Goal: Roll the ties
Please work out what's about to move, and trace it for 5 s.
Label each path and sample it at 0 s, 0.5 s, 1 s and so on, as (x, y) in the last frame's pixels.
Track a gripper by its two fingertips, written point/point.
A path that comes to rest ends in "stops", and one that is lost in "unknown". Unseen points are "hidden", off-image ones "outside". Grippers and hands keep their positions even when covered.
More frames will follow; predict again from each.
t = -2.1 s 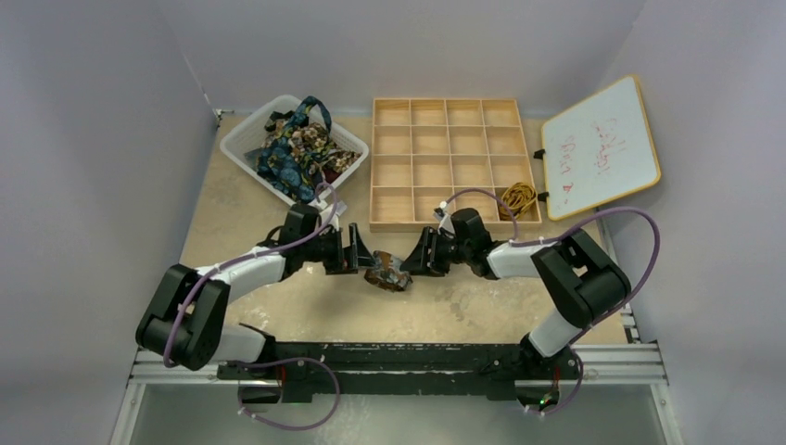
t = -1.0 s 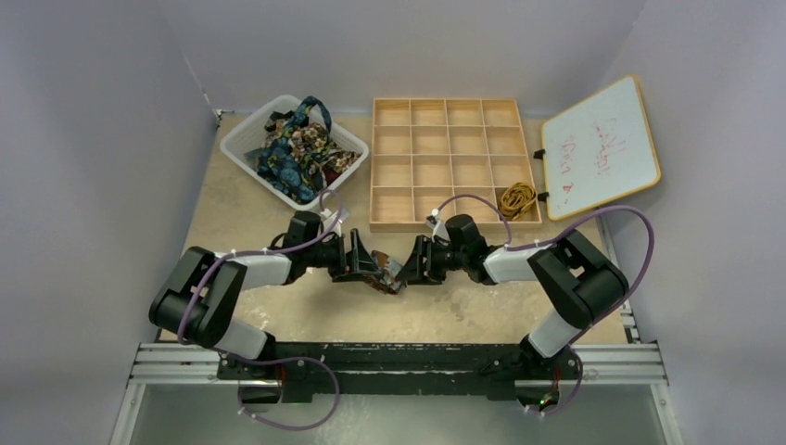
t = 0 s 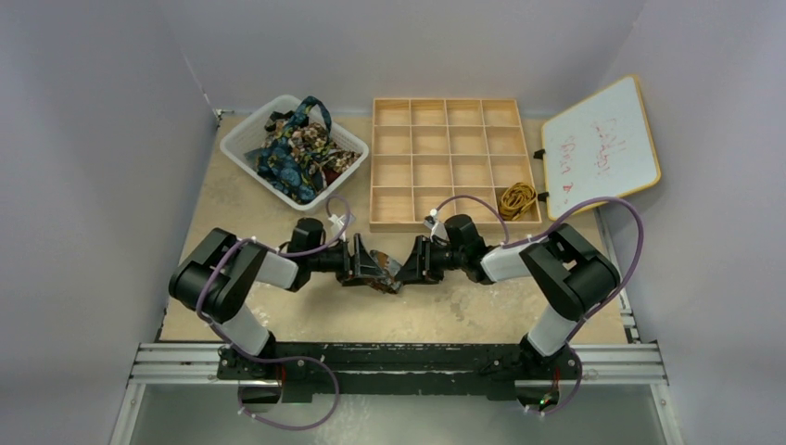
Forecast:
robot's left gripper: (376, 281)/(387, 274) (381, 281)/(386, 278) (380, 283)/(385, 280) (380, 282)/(384, 281) (382, 275)/(384, 276) (383, 266)/(385, 269) (387, 266)/(388, 270) (385, 269)/(386, 272) (385, 272)/(385, 276) (387, 268)/(387, 272) (388, 264)/(389, 268)
robot's right gripper: (395, 278)/(403, 281) (395, 278)/(403, 281) (392, 272)/(408, 277) (394, 263)/(409, 262) (394, 265)/(403, 257) (391, 263)/(395, 250) (394, 272)/(395, 260) (398, 248)/(406, 234) (400, 262)/(398, 247) (398, 274)/(394, 258) (393, 277)/(391, 264)

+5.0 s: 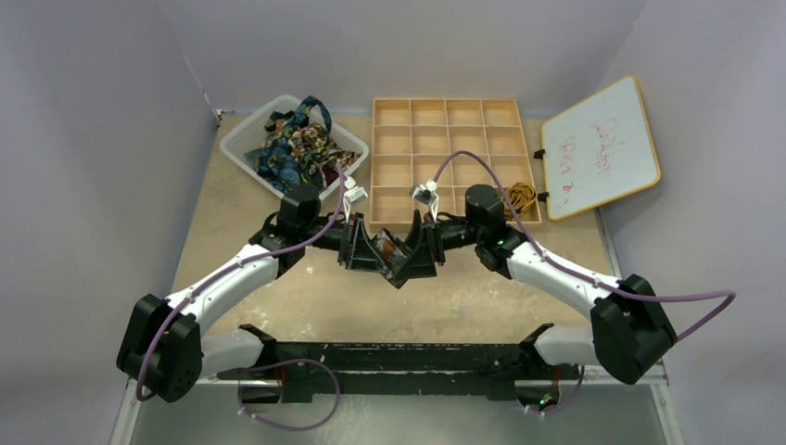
rolled dark patterned tie: (392, 258) (391, 261) (391, 262) (389, 263) (393, 257) (407, 236) (434, 212) (456, 209) (465, 207) (471, 207) (473, 207)
robot's left gripper: (388, 264)/(389, 267) (387, 267)/(387, 271) (385, 260)/(389, 267) (381, 252)/(386, 261) (371, 248)/(383, 258) (355, 241)/(374, 247) (352, 244)/(372, 249) (350, 248)/(371, 253) stops
robot's right gripper: (394, 277)/(391, 264) (389, 275)/(388, 269) (388, 274)/(387, 270) (386, 275)/(386, 272) (386, 270)/(387, 267) (404, 242)/(408, 242) (431, 214)/(437, 216) (453, 207)/(460, 211) (464, 202)/(470, 208) (469, 202)/(475, 208) (471, 203)/(477, 209)

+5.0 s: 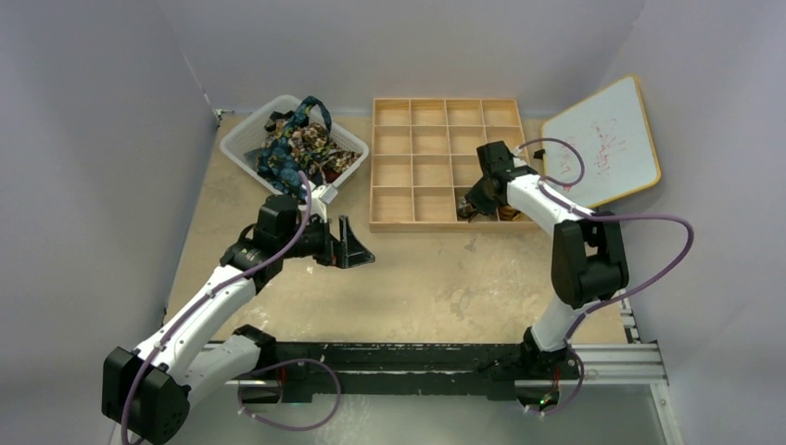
robot's left gripper: (352, 252)/(374, 257) (353, 252)/(374, 257) (353, 252)/(374, 257) (353, 253)/(374, 257) (353, 253)/(374, 257) (353, 253)/(374, 258) (354, 254)/(375, 258) (354, 254)/(375, 258) (353, 254)/(375, 258) (333, 235)/(363, 235) (284, 225)/(322, 215)
robot's right gripper: (471, 203)/(477, 208) (474, 208)/(480, 213) (467, 206)/(480, 216) (465, 195)/(486, 211) (466, 199)/(479, 209) (463, 184)/(486, 199) (465, 185)/(490, 200) (467, 191)/(489, 204) (466, 196)/(489, 208) (466, 131)/(499, 144) (435, 176)/(463, 169)

